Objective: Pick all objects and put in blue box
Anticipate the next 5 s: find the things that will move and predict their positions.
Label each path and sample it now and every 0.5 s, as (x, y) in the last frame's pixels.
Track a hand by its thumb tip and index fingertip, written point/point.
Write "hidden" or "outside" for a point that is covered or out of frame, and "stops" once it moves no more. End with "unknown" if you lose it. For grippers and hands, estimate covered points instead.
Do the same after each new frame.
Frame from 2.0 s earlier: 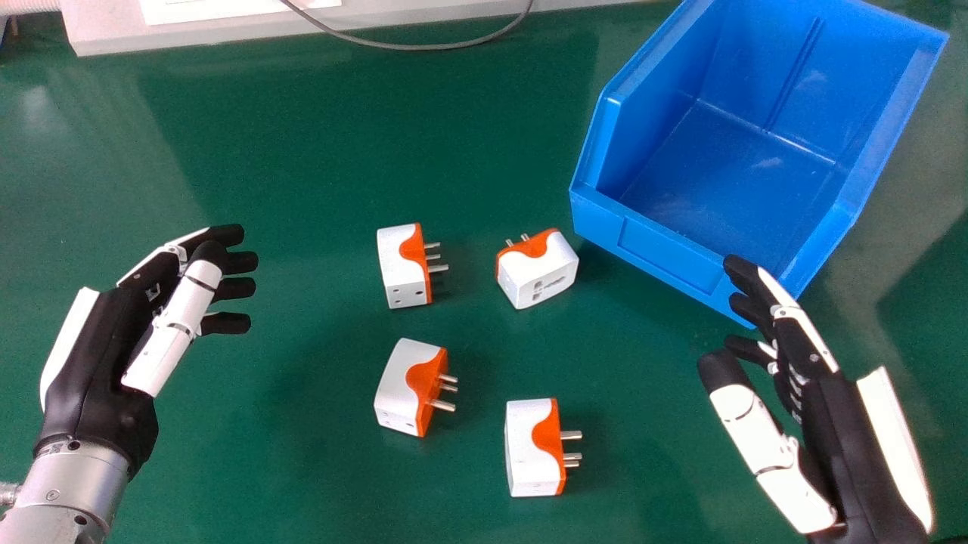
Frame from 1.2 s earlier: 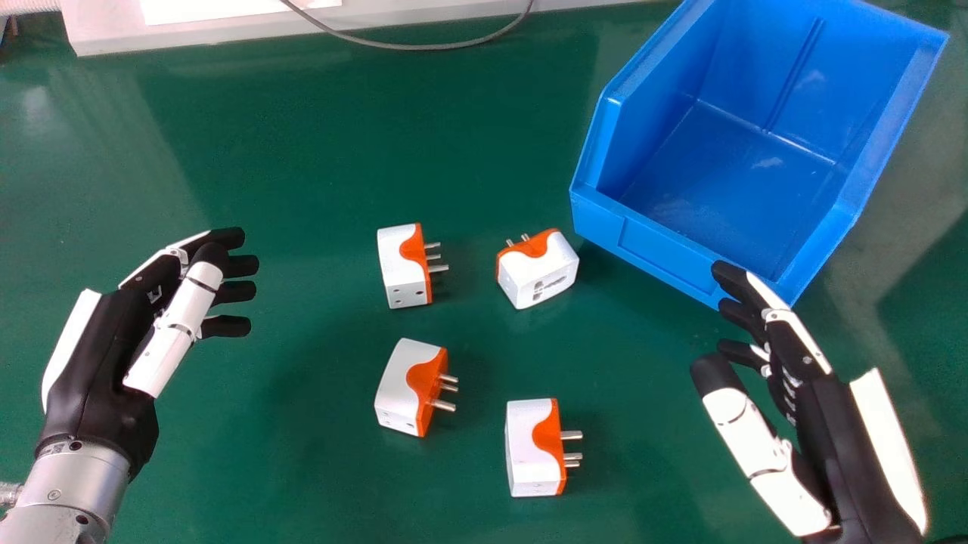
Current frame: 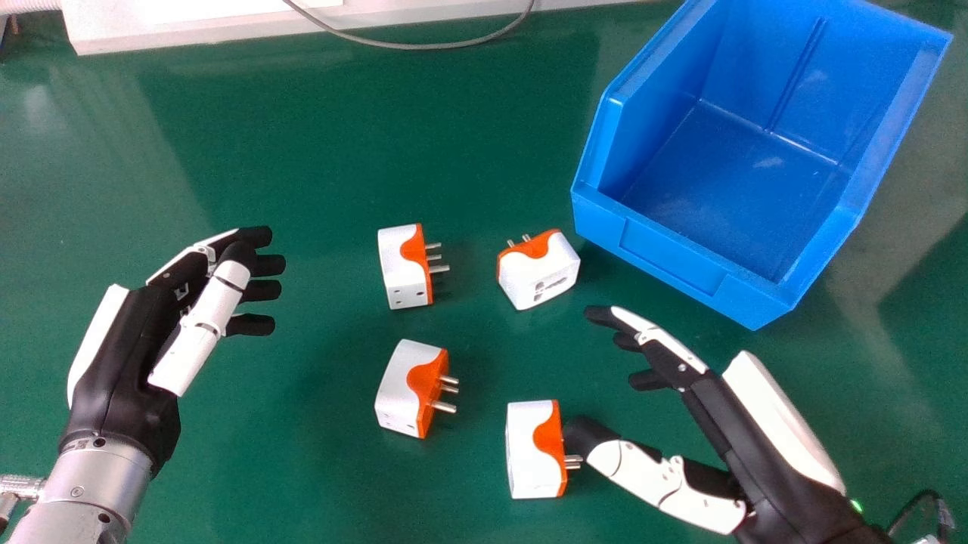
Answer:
white and orange plug adapter: (535, 447) (535, 447) (535, 447) (535, 447) (535, 447) (532, 441) (525, 432) (523, 434) (520, 435) (515, 435) (507, 435)
white and orange plug adapter: (413, 388) (413, 388) (413, 388) (413, 388) (413, 388) (413, 388) (410, 387) (408, 388) (404, 389) (399, 392) (391, 393)
left robot hand: (242, 246)/(272, 234) (242, 248)/(272, 236) (241, 248)/(271, 237) (237, 240)/(266, 230) (238, 236)/(266, 225) (239, 234)/(266, 225) (242, 230)/(269, 221) (244, 222)/(271, 218) (244, 216)/(272, 211) stops
right robot hand: (567, 428)/(585, 311) (541, 465)/(574, 319) (543, 525)/(559, 330) (551, 534)/(547, 348) (544, 523)/(529, 352) (534, 500)/(519, 348) (534, 494)/(514, 346) (534, 499)/(511, 349) (536, 502)/(507, 353) (537, 502)/(500, 355) (534, 501)/(490, 355)

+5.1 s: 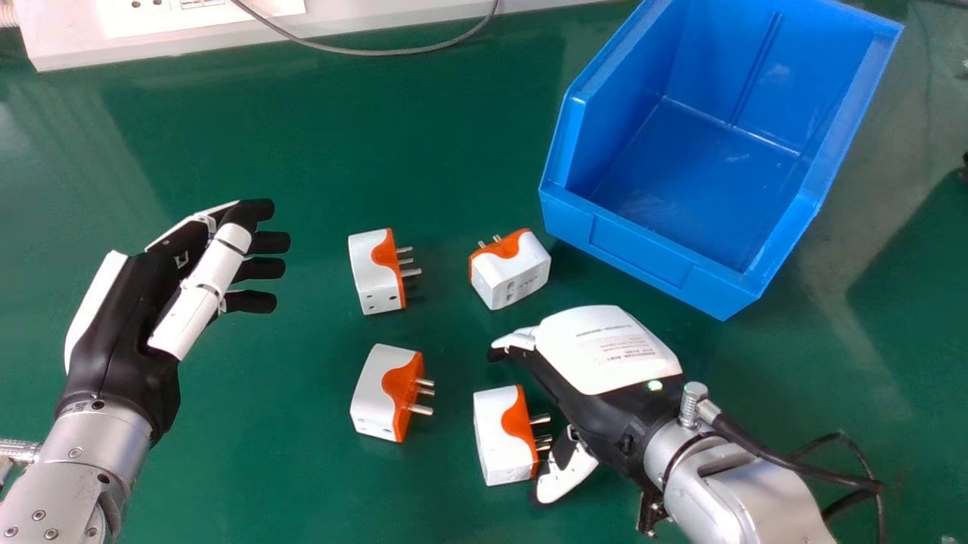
white and orange plug adapter: (505, 435) (504, 435) (504, 435) (499, 440) (493, 445) (497, 439) (516, 429) (543, 415) (549, 391) (557, 351) (593, 275)
right robot hand: (532, 500)/(489, 355) (525, 502)/(481, 358) (512, 503)/(473, 367) (487, 513)/(453, 394) (459, 524)/(429, 419) (461, 515)/(437, 417) (476, 505)/(460, 413) (498, 490)/(487, 402) (498, 465)/(491, 375) (500, 424)/(496, 328) (530, 347)/(529, 245)

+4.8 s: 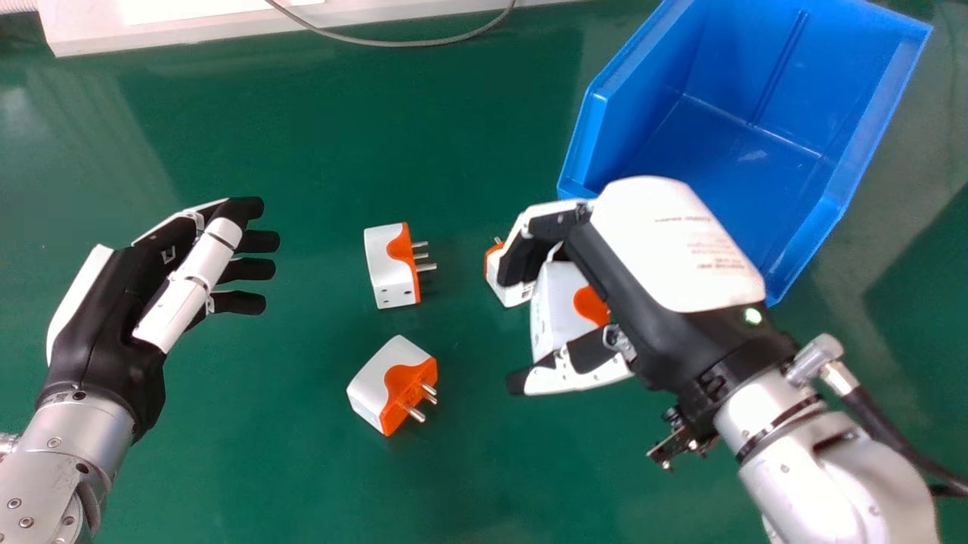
white and orange plug adapter: (569, 311) (630, 221) (730, 117) (763, 100) (744, 118) (737, 130) (736, 145) (743, 175) hidden hidden hidden
right robot hand: (508, 384)/(505, 283) (562, 292)/(566, 188) (658, 186)/(667, 86) (699, 153)/(711, 64) (688, 164)/(698, 84) (683, 172)/(696, 95) (682, 181)/(702, 110) (685, 182)/(716, 51) (676, 163)/(726, 18) (646, 141)/(741, 0) (602, 181)/(732, 0)

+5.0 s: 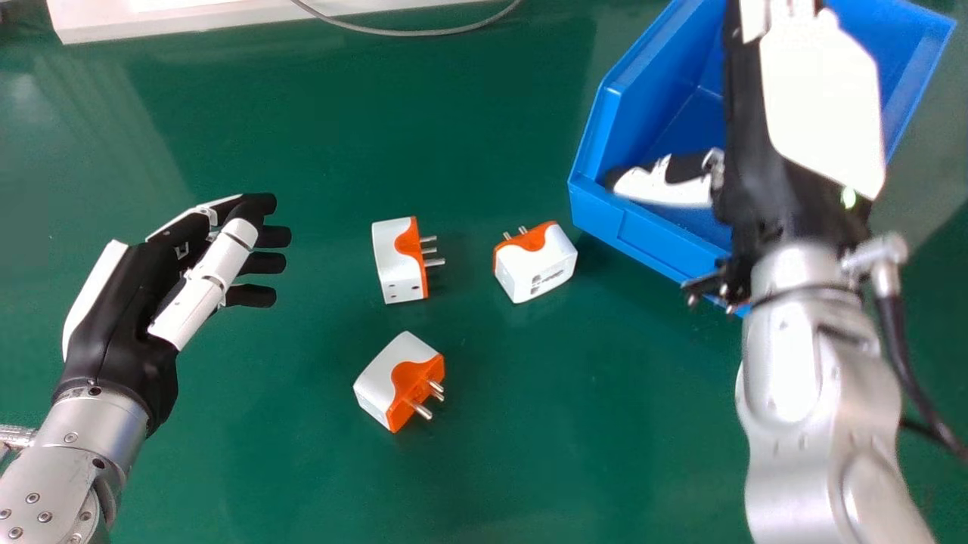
left robot hand: (251, 206)/(277, 201) (255, 206)/(278, 202) (265, 203)/(287, 198) (259, 199)/(279, 194) (224, 189)/(238, 185) (215, 187)/(227, 183) (224, 184)/(236, 180) (228, 181)/(242, 177) stops
right robot hand: (602, 181)/(732, 0) (544, 258)/(659, 13) (498, 341)/(556, 77) (453, 451)/(424, 221) (437, 504)/(363, 331) (440, 495)/(342, 358) (423, 459)/(313, 360) (414, 456)/(313, 379) (446, 458)/(351, 393) (454, 453)/(414, 413) (452, 453)/(414, 413)

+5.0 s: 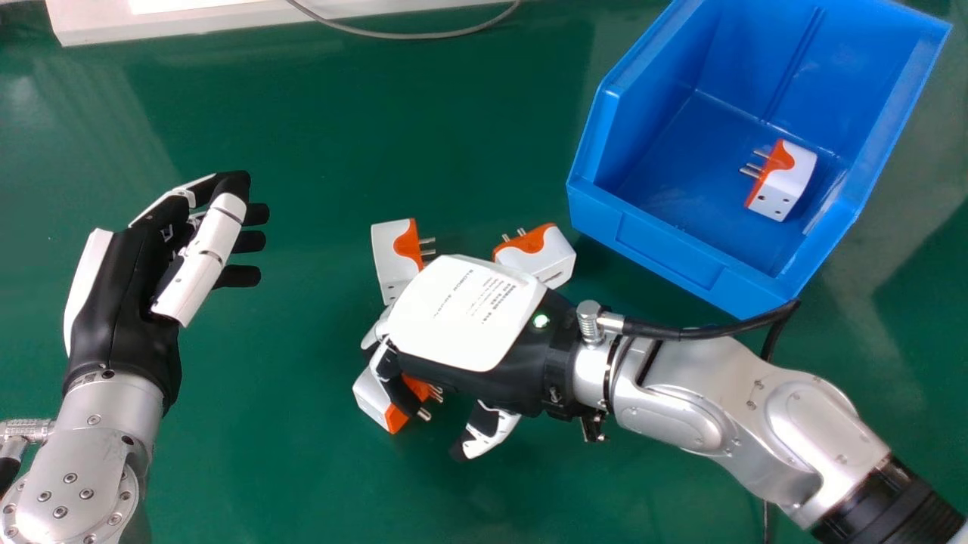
left robot hand: (236, 180)/(250, 177) (239, 181)/(251, 178) (235, 180)/(248, 178) (231, 180)/(245, 178) (231, 175)/(245, 172) (236, 174)/(250, 171) (241, 174)/(255, 171) (244, 173)/(257, 170) (245, 173)/(259, 170) (250, 172)/(263, 169) (259, 171)/(272, 168)
right robot hand: (452, 453)/(414, 413) (440, 441)/(358, 379) (445, 483)/(322, 346) (447, 522)/(293, 326) (441, 530)/(285, 346) (447, 518)/(288, 347) (464, 513)/(303, 351) (473, 506)/(310, 359) (481, 499)/(314, 367) (475, 491)/(307, 384) (464, 484)/(304, 400)

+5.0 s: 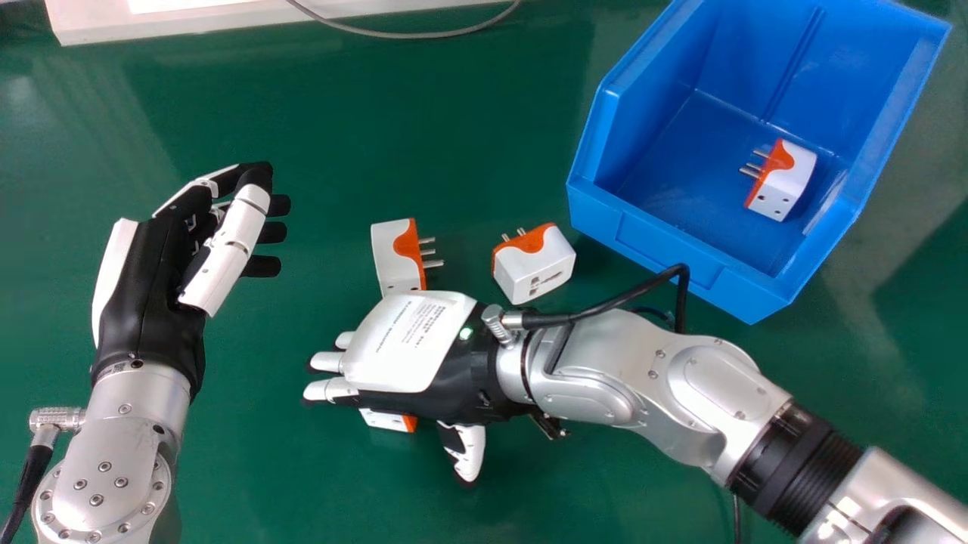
white and orange plug adapter: (393, 387) (393, 387) (397, 390) (401, 390) (401, 390) (401, 390) (402, 390) (402, 390) (402, 390) (422, 385) (410, 384)
right robot hand: (464, 484)/(304, 400) (463, 482)/(302, 402) (480, 473)/(325, 410) (495, 460)/(342, 413) (491, 449)/(338, 418) (487, 443)/(335, 427) (481, 429)/(336, 422) (473, 421)/(341, 405) (454, 417)/(351, 394) (466, 422)/(372, 394) (454, 426)/(363, 393)

